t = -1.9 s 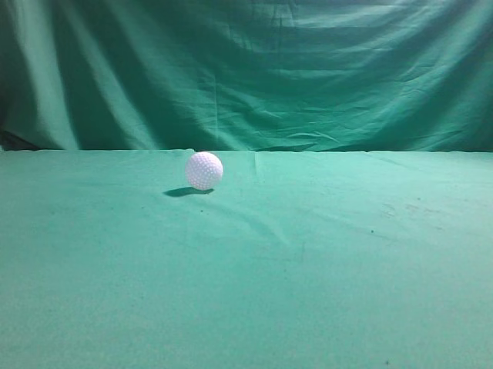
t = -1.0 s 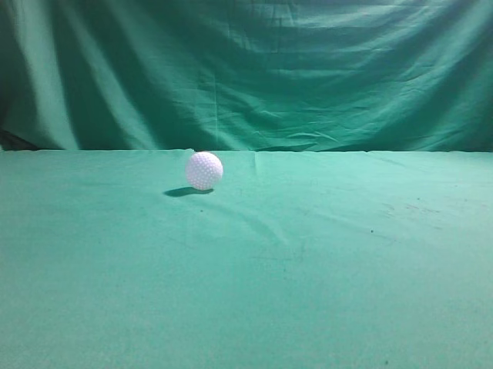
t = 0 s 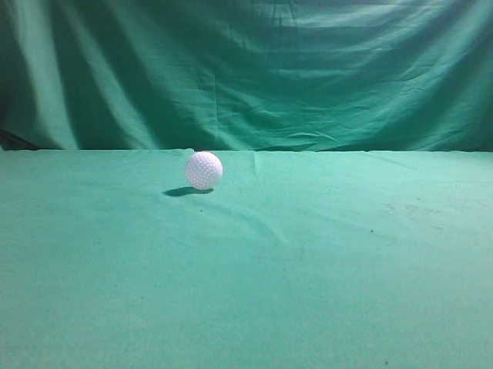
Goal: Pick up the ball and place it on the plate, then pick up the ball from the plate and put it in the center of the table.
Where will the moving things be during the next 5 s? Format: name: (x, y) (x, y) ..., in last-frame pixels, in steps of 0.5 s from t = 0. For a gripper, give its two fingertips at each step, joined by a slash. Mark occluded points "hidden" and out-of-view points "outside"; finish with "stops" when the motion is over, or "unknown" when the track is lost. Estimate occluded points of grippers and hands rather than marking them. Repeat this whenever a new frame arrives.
white dimpled ball: (203, 171) (203, 171) (203, 171) (203, 171) (203, 171) (202, 169) (199, 167) (195, 164) (161, 65) (139, 2) hidden
left gripper: outside outside outside outside outside (176, 164)/(221, 163) (179, 171)/(216, 171) (183, 178)/(212, 179) (148, 78)/(179, 77) (126, 15)/(158, 12) outside

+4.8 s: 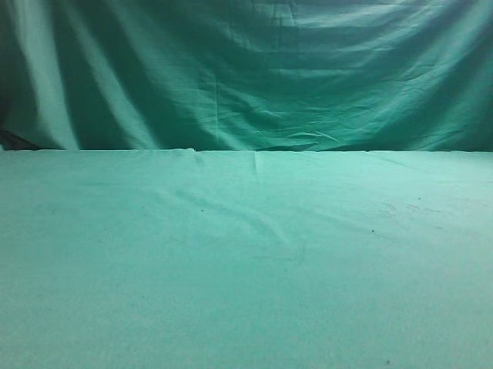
white dimpled ball: hidden hidden hidden hidden hidden hidden hidden hidden (299, 214) (389, 204) (445, 196)

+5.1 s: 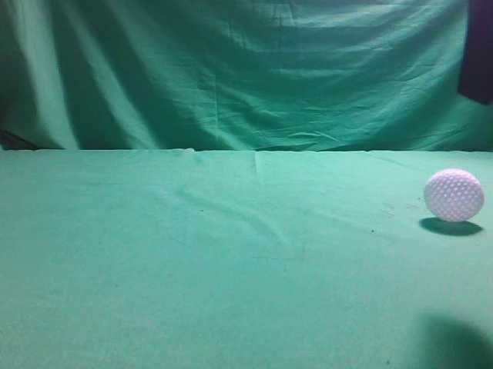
white dimpled ball: (454, 195) (458, 191) (462, 188) (459, 189) (420, 182) (325, 164) (230, 146) (229, 160) (228, 171) stops
right gripper: (478, 101)/(491, 92) (440, 145)/(491, 133) (404, 188)/(491, 172) (419, 200)/(487, 191) (391, 199)/(444, 194) (300, 179)/(347, 175) (209, 160)/(250, 156) (194, 113)/(243, 112) (183, 78)/(237, 79) outside outside

